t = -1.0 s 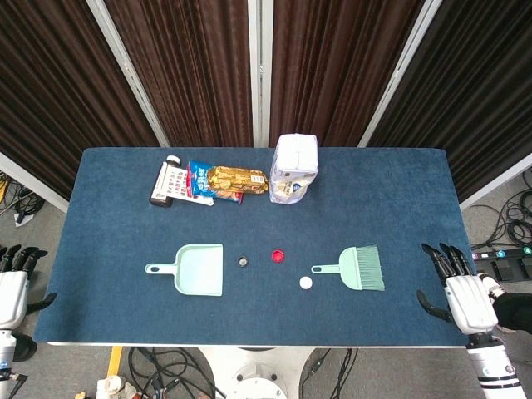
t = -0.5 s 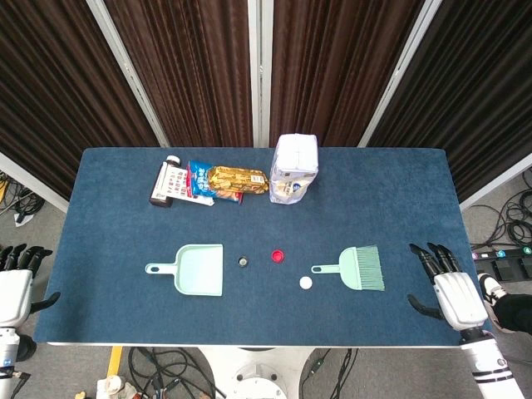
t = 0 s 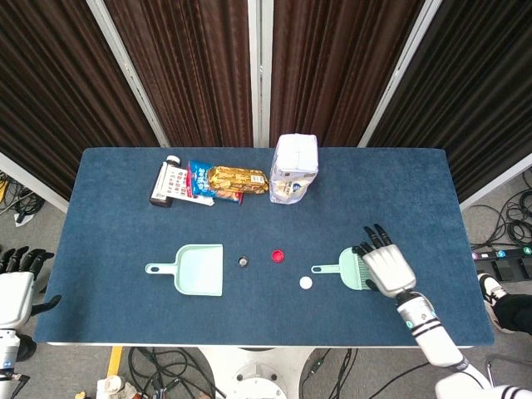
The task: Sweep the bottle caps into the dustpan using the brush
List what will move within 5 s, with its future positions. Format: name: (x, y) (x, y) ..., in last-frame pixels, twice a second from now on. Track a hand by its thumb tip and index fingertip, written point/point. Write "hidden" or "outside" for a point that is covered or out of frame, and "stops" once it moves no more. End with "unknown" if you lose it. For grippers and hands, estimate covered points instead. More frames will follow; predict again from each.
mint green dustpan: (192, 269) (192, 269) (192, 269) (192, 269) (192, 269) (192, 269) (192, 269) (192, 269) (193, 270) (198, 270) (204, 267)
mint green hand brush: (356, 268) (356, 268) (356, 268) (356, 268) (359, 266) (372, 239) (368, 244) (368, 246) (368, 249) (355, 262) (328, 276)
left robot hand: (61, 296)/(54, 254) (62, 297)/(56, 255) (63, 296)/(56, 255) (63, 296)/(56, 255) (72, 289)/(68, 247) (117, 269)/(121, 240) (150, 283)/(157, 253) (160, 283)/(167, 256) (163, 280)/(169, 254) (169, 279)/(176, 253) (175, 274)/(183, 249)
right robot hand: (367, 281)/(353, 249) (334, 274)/(321, 255) (331, 274)/(318, 256) (329, 274)/(317, 258) (333, 270)/(321, 253) (351, 244)/(345, 221) (350, 243)/(344, 221) (351, 245)/(345, 223) (351, 248)/(346, 225) (338, 260)/(332, 239) (311, 275)/(306, 254)

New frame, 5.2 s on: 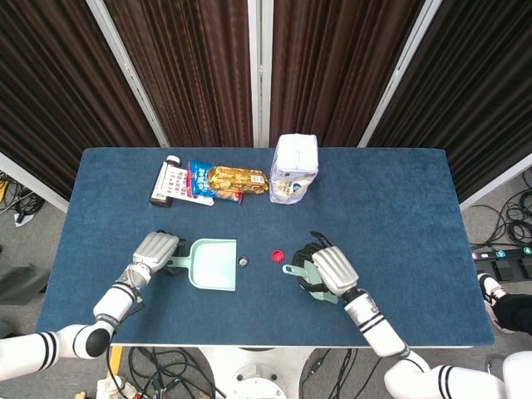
mint green dustpan: (205, 264) (211, 265) (227, 268) (241, 271) (244, 268) (239, 265) (244, 267) stops
mint green hand brush: (316, 280) (286, 270) (269, 269) (254, 270) (261, 268) (291, 269) (259, 266) (285, 257) (328, 258) (340, 262) (340, 262)
red bottle cap: (278, 256) hidden hidden hidden hidden (248, 254) hidden (249, 253) stops
black bottle cap: (243, 261) (246, 262) hidden hidden hidden (256, 266) hidden (251, 267) stops
left robot hand: (176, 271)/(185, 246) (182, 273)/(191, 246) (199, 273)/(208, 249) (214, 274)/(223, 250) (217, 273)/(225, 248) (212, 271)/(219, 244) (217, 271)/(225, 245) (217, 270)/(228, 239) (191, 256)/(200, 218) (124, 252)/(124, 213) (76, 275)/(68, 237)
right robot hand: (299, 279)/(294, 259) (270, 269)/(265, 250) (254, 268)/(249, 252) (239, 271)/(234, 255) (246, 268)/(242, 252) (278, 268)/(273, 250) (244, 266)/(241, 250) (269, 259)/(263, 242) (317, 261)/(302, 234) (361, 257)/(350, 217) (418, 275)/(421, 229)

